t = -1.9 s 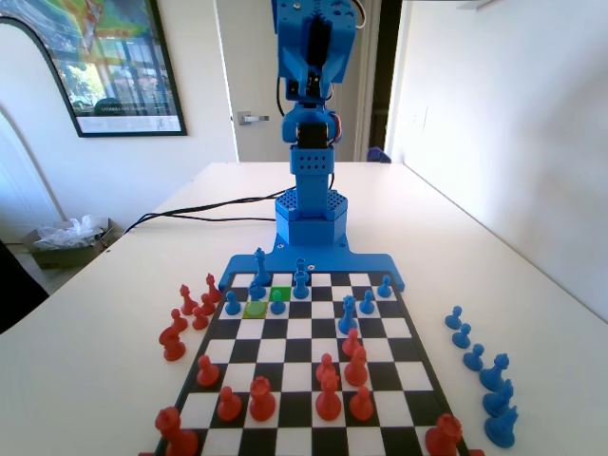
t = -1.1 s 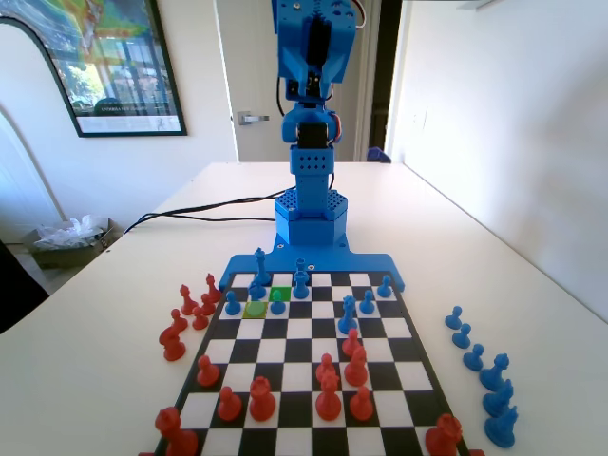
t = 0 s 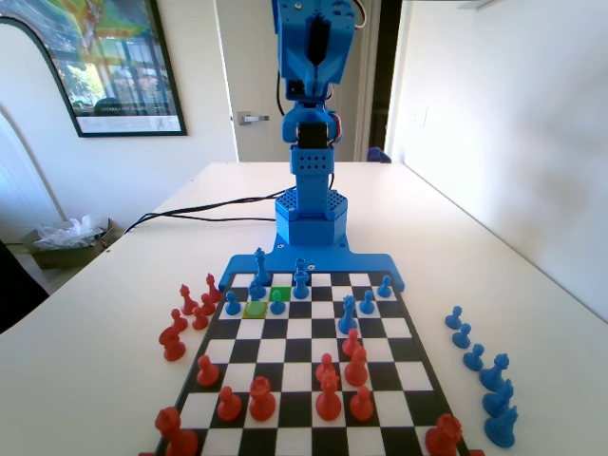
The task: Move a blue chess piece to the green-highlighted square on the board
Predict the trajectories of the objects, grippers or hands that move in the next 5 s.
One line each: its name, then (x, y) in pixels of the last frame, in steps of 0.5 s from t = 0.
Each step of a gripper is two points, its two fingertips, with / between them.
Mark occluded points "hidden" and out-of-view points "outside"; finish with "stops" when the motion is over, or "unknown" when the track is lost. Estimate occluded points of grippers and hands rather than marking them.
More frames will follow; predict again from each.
gripper: (310, 120)/(310, 120) (316, 115)/(316, 115) (258, 199)/(258, 199) (242, 270)/(247, 271) (251, 290)/(259, 290) (242, 298)/(250, 298) (250, 302)/(259, 302) (253, 302)/(261, 302) (246, 305)/(254, 305) (250, 312)/(258, 312) (245, 316)/(253, 316)

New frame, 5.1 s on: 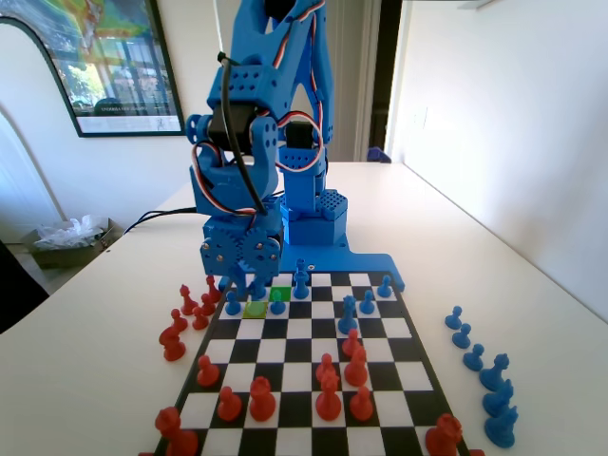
blue bishop: (255, 300) (255, 300) (267, 270) (284, 278) (281, 284) stops
gripper: (244, 317)/(251, 317) (247, 315)/(250, 315) (260, 282)/(263, 282) (280, 294)/(282, 293) (273, 296)/(275, 296) (272, 299)/(279, 298) (272, 294)/(281, 293) (267, 267)/(267, 267) (281, 204)/(281, 204) (303, 150)/(303, 150) (306, 129)/(309, 129)

